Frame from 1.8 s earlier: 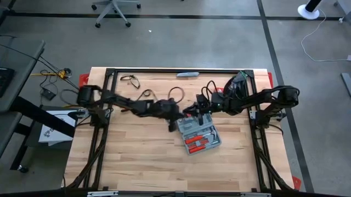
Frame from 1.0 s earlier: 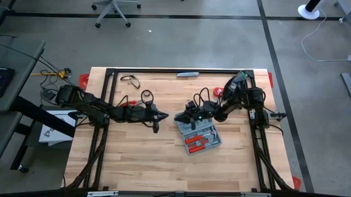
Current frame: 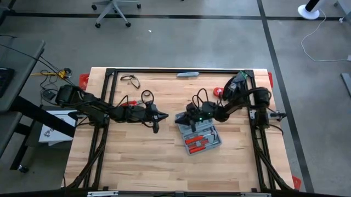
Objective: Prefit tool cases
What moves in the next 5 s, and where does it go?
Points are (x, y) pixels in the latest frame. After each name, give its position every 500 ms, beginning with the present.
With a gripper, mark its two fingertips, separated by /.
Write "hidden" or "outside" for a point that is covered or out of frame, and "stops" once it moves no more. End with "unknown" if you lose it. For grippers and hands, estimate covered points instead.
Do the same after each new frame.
robot's left gripper: (169, 116)/(169, 116) (169, 116)/(169, 116) (169, 115)/(169, 115) (169, 115)/(169, 115) (169, 115)/(169, 115) (168, 115)/(168, 115) (168, 115)/(168, 115) (168, 114)/(168, 114) (176, 114)/(176, 114) (189, 113)/(189, 113) (190, 117)/(190, 117)
robot's right gripper: (175, 122)/(175, 122) (176, 123)/(176, 123) (175, 123)/(175, 123) (175, 123)/(175, 123) (176, 119)/(176, 119) (175, 123)/(175, 123) (176, 122)/(176, 122) (177, 123)/(177, 123) (192, 116)/(192, 116) stops

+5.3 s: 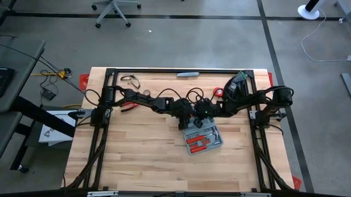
robot's left gripper: (188, 117)/(188, 117) (188, 117)/(188, 117) (186, 117)/(186, 117) (178, 117)/(178, 117) (176, 122)/(176, 122) (177, 125)/(177, 125) (171, 127)/(171, 127) (171, 131)/(171, 131) (170, 130)/(170, 130) stops
robot's right gripper: (193, 115)/(193, 115) (195, 118)/(195, 118) (194, 116)/(194, 116) (190, 114)/(190, 114) (180, 122)/(180, 122) (179, 122)/(179, 122) (178, 119)/(178, 119) (177, 119)/(177, 119) (177, 121)/(177, 121) (177, 116)/(177, 116) (175, 121)/(175, 121)

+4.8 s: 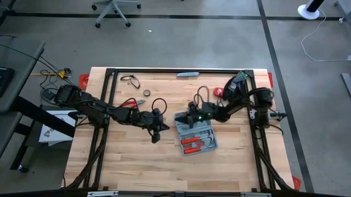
robot's left gripper: (170, 128)/(170, 128) (170, 128)/(170, 128) (169, 127)/(169, 127) (169, 127)/(169, 127) (169, 127)/(169, 127) (169, 127)/(169, 127) (169, 127)/(169, 127) (169, 126)/(169, 126) (169, 126)/(169, 126) (177, 121)/(177, 121) (187, 120)/(187, 120)
robot's right gripper: (175, 119)/(175, 119) (175, 119)/(175, 119) (171, 121)/(171, 121) (171, 118)/(171, 118) (171, 119)/(171, 119) (172, 114)/(172, 114) (171, 120)/(171, 120) (174, 114)/(174, 114) (172, 121)/(172, 121) (176, 116)/(176, 116) (189, 116)/(189, 116)

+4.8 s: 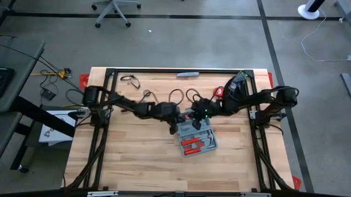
robot's left gripper: (185, 120)/(185, 120) (186, 120)/(186, 120) (184, 117)/(184, 117) (187, 116)/(187, 116) (186, 119)/(186, 119) (185, 122)/(185, 122) (183, 122)/(183, 122) (185, 120)/(185, 120) (188, 118)/(188, 118) (192, 119)/(192, 119) (175, 132)/(175, 132)
robot's right gripper: (188, 115)/(188, 115) (189, 118)/(189, 118) (189, 118)/(189, 118) (189, 118)/(189, 118) (190, 114)/(190, 114) (197, 109)/(197, 109) (196, 118)/(196, 118) (195, 118)/(195, 118) (196, 117)/(196, 117) (198, 111)/(198, 111) (182, 122)/(182, 122)

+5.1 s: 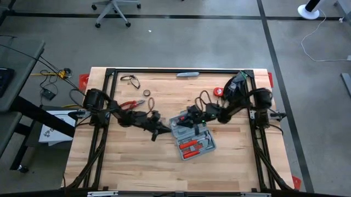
grey plastic tool case: (192, 135) (192, 135) (194, 136) (193, 136) (192, 136) (192, 136) (192, 136) (191, 134) (190, 131) (188, 128) (188, 127)
hex key set in red holder: (184, 120) hidden hidden hidden (184, 121) (184, 121) (184, 121) (183, 120) (183, 117) (183, 114) (183, 113)
robot's left gripper: (172, 132)/(172, 132) (160, 122)/(160, 122) (160, 122)/(160, 122) (160, 121)/(160, 121) (160, 121)/(160, 121) (160, 121)/(160, 121) (160, 121)/(160, 121) (173, 123)/(173, 123) (179, 121)/(179, 121) (178, 111)/(178, 111) (183, 109)/(183, 109)
robot's right gripper: (177, 124)/(177, 124) (169, 127)/(169, 127) (171, 127)/(171, 127) (172, 129)/(172, 129) (172, 132)/(172, 132) (171, 131)/(171, 131) (172, 130)/(172, 130) (191, 119)/(191, 119) (206, 116)/(206, 116) (205, 116)/(205, 116) (203, 115)/(203, 115)

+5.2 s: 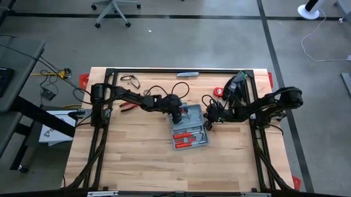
robot's left gripper: (182, 111)/(182, 111) (181, 108)/(181, 108) (160, 101)/(160, 101) (150, 92)/(152, 94) (148, 93)/(151, 96) (148, 94)/(149, 95) (154, 99)/(154, 99) (171, 111)/(171, 111) (175, 119)/(175, 119) (173, 114)/(173, 114) (172, 114)/(172, 114)

